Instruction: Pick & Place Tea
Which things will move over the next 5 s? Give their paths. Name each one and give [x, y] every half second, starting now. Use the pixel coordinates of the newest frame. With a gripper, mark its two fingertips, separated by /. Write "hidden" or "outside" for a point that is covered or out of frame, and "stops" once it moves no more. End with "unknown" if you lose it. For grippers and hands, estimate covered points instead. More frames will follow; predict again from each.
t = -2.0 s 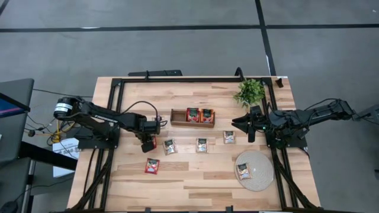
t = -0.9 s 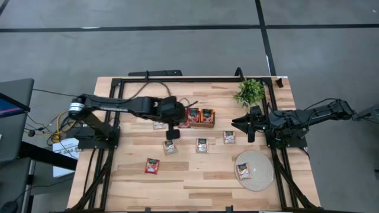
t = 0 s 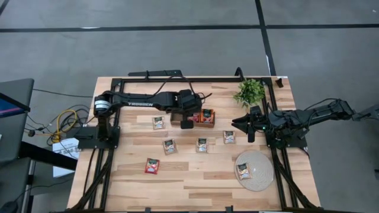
robot's left gripper: [193, 111]/[193, 111] [191, 111]/[191, 111] [192, 112]/[192, 112] [193, 113]/[193, 113] [193, 113]/[193, 113] [189, 106]/[189, 111] [165, 133]/[165, 138] [153, 155]/[152, 160] [152, 155]/[151, 161] [155, 155]/[154, 160] [149, 158]/[149, 163]

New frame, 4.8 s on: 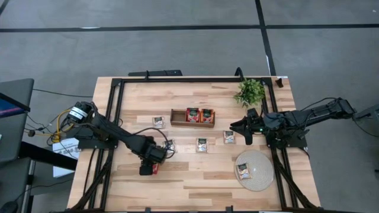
red tea packet: [152, 166] [152, 164] [153, 161] [163, 146] [185, 129] [192, 125] [193, 125] [193, 125] [194, 125] [193, 123] [193, 121]
robot's left gripper: [149, 157]/[149, 162] [149, 159]/[149, 161] [149, 158]/[149, 158] [160, 146]/[160, 146] [182, 128]/[182, 128] [186, 126]/[186, 126] [186, 126]/[186, 126] [186, 126]/[186, 126] [186, 126]/[186, 126] [186, 122]/[186, 123] [181, 119]/[182, 126]
robot's right gripper: [230, 128]/[230, 125] [230, 128]/[230, 125] [229, 128]/[230, 125] [227, 128]/[227, 125] [211, 133]/[211, 128] [196, 131]/[197, 123] [193, 131]/[194, 124] [193, 128]/[193, 125] [193, 127]/[193, 127] [193, 125]/[193, 125] [194, 120]/[194, 120]

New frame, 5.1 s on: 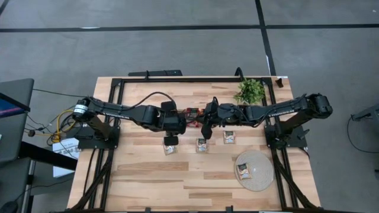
red tea packet: [192, 121] [194, 117] [193, 115] stops
robot's left gripper: [177, 119]/[178, 126] [163, 116]/[164, 123] [156, 114]/[159, 121] [147, 113]/[150, 118] stops
robot's right gripper: [194, 118]/[194, 118] [198, 112]/[198, 112] [196, 110]/[196, 110] [194, 111]/[194, 111] [195, 109]/[195, 109] [195, 109]/[195, 109] [194, 109]/[196, 108] [193, 113]/[194, 112] [194, 104]/[194, 104] [190, 108]/[190, 108] [194, 109]/[194, 109]

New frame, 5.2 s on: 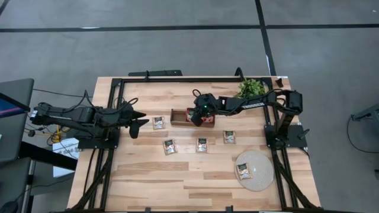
robot's right gripper: [194, 110]/[194, 110] [194, 109]/[194, 109] [222, 119]/[222, 119] [247, 148]/[247, 148] [250, 167]/[250, 164] [247, 169]/[247, 164] [247, 167]/[246, 162] [245, 168]/[245, 163] [247, 168]/[246, 164] stops

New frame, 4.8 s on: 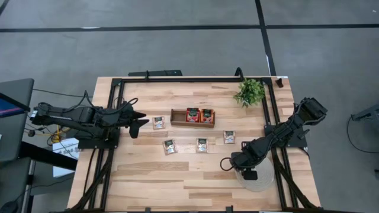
beige tea packet: hidden hidden hidden hidden [196, 128] [194, 124] [192, 121] [190, 117] stops
robot's left gripper: [147, 115]/[149, 120] [147, 115]/[149, 120] [147, 115]/[150, 119] [147, 115]/[150, 119] [151, 114]/[154, 118] [170, 121]/[172, 124] [184, 113]/[186, 117] [188, 110]/[191, 115] [188, 110]/[191, 115] [189, 111]/[191, 114] [190, 111]/[190, 111]
robot's right gripper: [246, 165]/[246, 165] [247, 164]/[247, 164] [240, 161]/[240, 161] [222, 142]/[222, 142] [200, 124]/[200, 124] [194, 114]/[194, 114] stops

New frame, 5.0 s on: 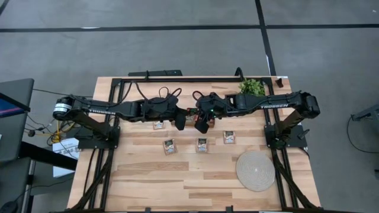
beige tea packet: [190, 117] [189, 115] [184, 113] [178, 112] [178, 111] [180, 110] [180, 111] stops
robot's left gripper: [190, 111]/[190, 111] [187, 111]/[187, 111] [181, 112]/[181, 112] [177, 109]/[177, 109] [178, 104]/[178, 104] [180, 106]/[180, 106] [180, 106]/[180, 106] [179, 106]/[179, 106] [178, 104]/[179, 106] stops
robot's right gripper: [196, 114]/[196, 114] [196, 118]/[197, 116] [207, 126]/[208, 121] [213, 126]/[213, 122] [217, 122]/[218, 118] stops

